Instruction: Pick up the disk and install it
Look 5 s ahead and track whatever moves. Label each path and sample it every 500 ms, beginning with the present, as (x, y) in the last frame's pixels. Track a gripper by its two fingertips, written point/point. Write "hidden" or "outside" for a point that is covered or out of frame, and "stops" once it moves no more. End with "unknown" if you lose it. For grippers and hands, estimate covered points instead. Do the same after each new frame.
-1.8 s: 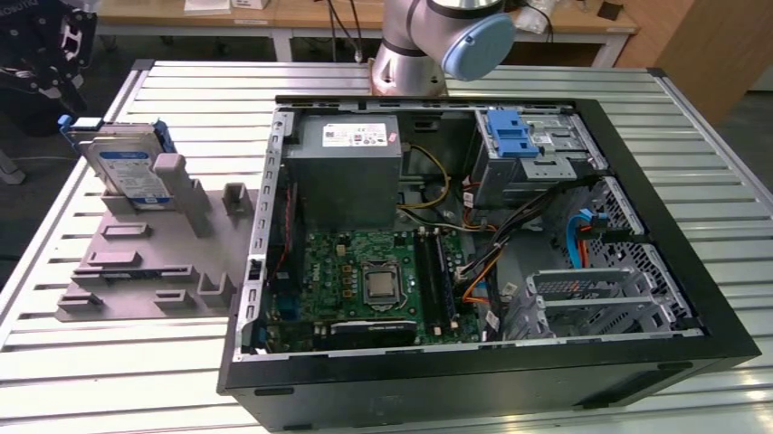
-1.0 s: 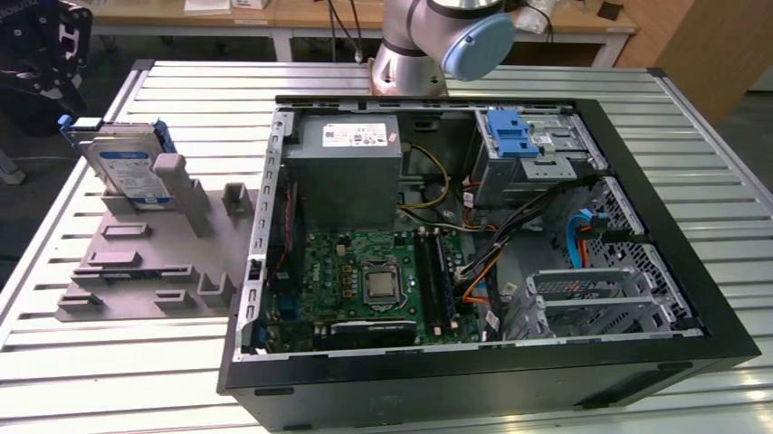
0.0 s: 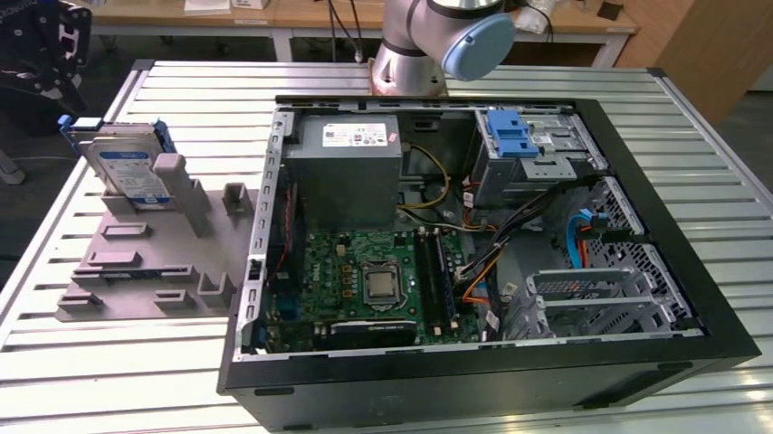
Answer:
gripper: (80, 109)/(80, 109) (80, 109)/(79, 110) (79, 110)/(79, 111) (79, 112)/(79, 112) (79, 113)/(79, 113) (79, 114)/(79, 114) (80, 112)/(80, 112) (83, 112)/(81, 116) (89, 108)/(80, 122) (92, 105)/(73, 131) (94, 108)/(73, 138)

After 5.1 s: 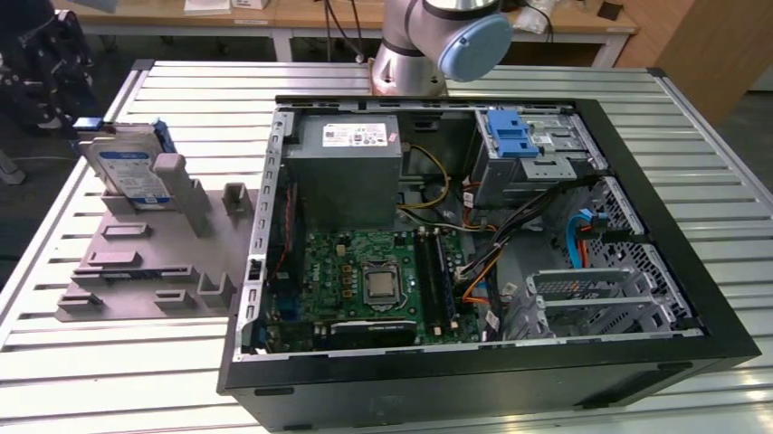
gripper: (94, 109)/(74, 139) (98, 114)/(78, 144) (99, 116)/(80, 146) (101, 119)/(82, 148) (104, 122)/(87, 151) (106, 126)/(91, 151) (106, 131)/(94, 152) stops

